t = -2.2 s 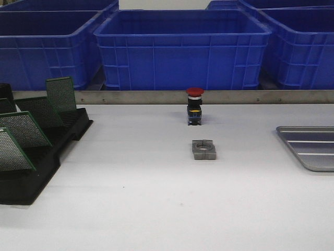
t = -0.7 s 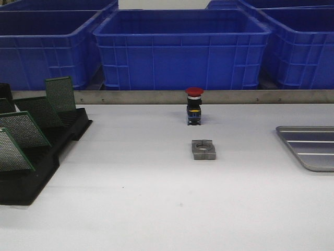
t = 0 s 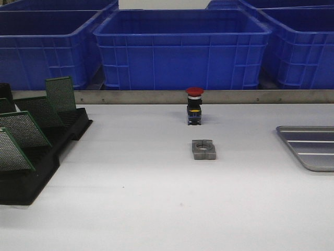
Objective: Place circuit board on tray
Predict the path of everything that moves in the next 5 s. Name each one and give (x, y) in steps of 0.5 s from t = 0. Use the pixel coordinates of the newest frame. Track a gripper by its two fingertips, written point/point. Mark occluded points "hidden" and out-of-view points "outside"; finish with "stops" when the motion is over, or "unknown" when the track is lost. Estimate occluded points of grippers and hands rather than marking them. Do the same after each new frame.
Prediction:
green perforated circuit board: hidden hidden hidden hidden hidden hidden (0, 65) (17, 86) (45, 121) (73, 156) (75, 154)
robot's left gripper: outside outside outside outside outside outside outside (14, 90)/(14, 91) (73, 160)/(73, 161) (77, 153)/(77, 154) (79, 151)/(79, 152)

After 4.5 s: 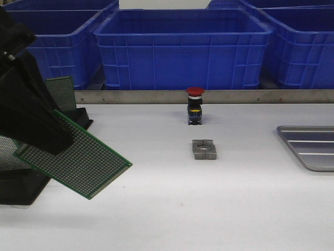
green perforated circuit board: (73, 156) (75, 154) (76, 153) (76, 152) (76, 151) (90, 146) (179, 110) (294, 90) (314, 117) (315, 143) (314, 148)
robot's left gripper: (77, 153)/(77, 154) (79, 151)/(79, 152) (80, 150)/(80, 151) (80, 149)/(80, 150) (81, 147)/(81, 148) (89, 130)/(83, 154) (68, 55)/(68, 90) (68, 53)/(67, 89) (68, 53)/(67, 89) (68, 53)/(68, 89) (60, 41)/(61, 76)
robot's right gripper: outside outside (228, 121)/(245, 102) (92, 148)/(117, 128) (73, 175)/(93, 156) (85, 166)/(85, 165) (182, 115)/(183, 115) (307, 93)/(307, 94) (328, 132)/(329, 132) (316, 124)/outside (313, 99)/outside

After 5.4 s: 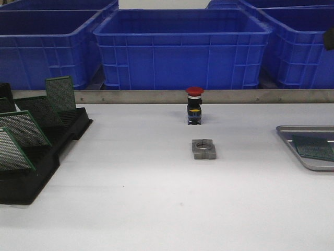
green perforated circuit board: hidden hidden hidden hidden hidden hidden hidden (105, 98) (113, 111) (122, 124) (154, 112)
robot's left gripper: outside outside outside outside outside outside outside (91, 99)/(92, 99) (113, 126)/(113, 127) (113, 126)/(113, 126) (110, 107)/(119, 128)
robot's right gripper: (333, 47)/outside outside outside outside outside outside (301, 23)/(316, 32) (211, 47)/(217, 36) (166, 134)/(173, 116) (145, 153)/(153, 139) (150, 144)/(151, 144)

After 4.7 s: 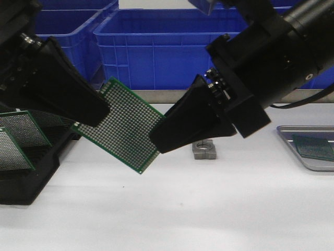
green perforated circuit board: (122, 125) (175, 102) (295, 91) (310, 120) (308, 143) stops
robot's left gripper: (113, 124)/(114, 126) (108, 101)/(120, 124) (108, 101)/(120, 123) (108, 100)/(120, 123) (108, 101)/(120, 124) (106, 105)/(114, 110) (66, 59)/(66, 59) outside outside outside outside
robot's right gripper: (148, 148)/(149, 145) (192, 124)/(192, 124) (306, 108)/(306, 108) (323, 134)/(325, 135) (310, 119)/(333, 127) outside outside outside outside outside outside

